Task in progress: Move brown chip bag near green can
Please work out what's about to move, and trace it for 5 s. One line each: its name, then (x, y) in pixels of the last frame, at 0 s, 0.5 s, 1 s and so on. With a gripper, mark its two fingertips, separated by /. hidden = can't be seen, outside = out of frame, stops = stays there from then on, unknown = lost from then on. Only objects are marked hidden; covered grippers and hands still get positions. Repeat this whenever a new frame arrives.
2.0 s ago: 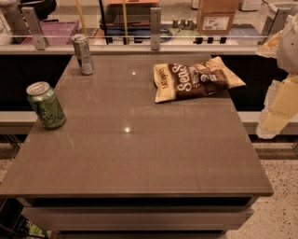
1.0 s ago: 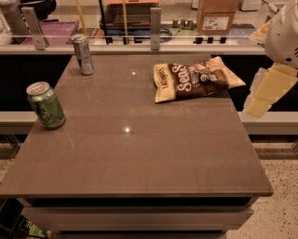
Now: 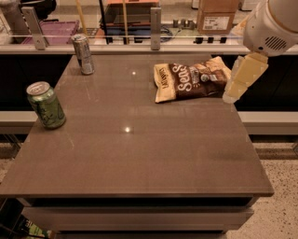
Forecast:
robot gripper: (229, 100)/(233, 31) (218, 99)/(222, 36) (208, 98)/(212, 40) (198, 97)/(202, 45) (191, 98)/(193, 51) (192, 102)/(193, 56) (195, 104)/(195, 59) (194, 98)/(194, 67) (193, 95)/(193, 70) (193, 91)/(192, 74) (192, 89)/(192, 76)

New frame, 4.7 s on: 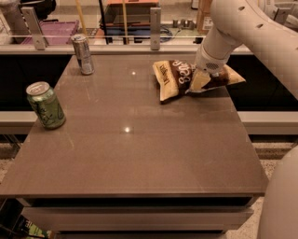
brown chip bag: (195, 78) (195, 78) (195, 78) (195, 78) (195, 78) (194, 77) (193, 76) (189, 72) (185, 68) (176, 66) (167, 63)
robot gripper: (192, 90)/(192, 75) (192, 89)/(192, 76) (192, 89)/(192, 76) (192, 89)/(192, 76) (192, 89)/(192, 76) (191, 87)/(191, 75) (191, 85)/(191, 73) (190, 79)/(190, 66) (189, 74)/(189, 61) (181, 72)/(181, 58) (174, 70)/(174, 56)

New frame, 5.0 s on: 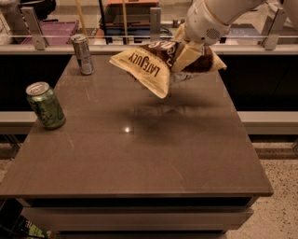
brown chip bag: (167, 63) (157, 70) (144, 79) (129, 92) (113, 108) (98, 125) (84, 141) (77, 142) (76, 141) (76, 142) (75, 145)
robot gripper: (174, 70)/(174, 56) (163, 77)/(164, 62) (151, 86)/(152, 71) (136, 99)/(137, 83) (121, 113)/(122, 97) (107, 127)/(108, 111) (95, 141)/(95, 125) (89, 142)/(90, 126) (88, 141)/(88, 125) (89, 147)/(88, 116) (94, 167)/(88, 92)

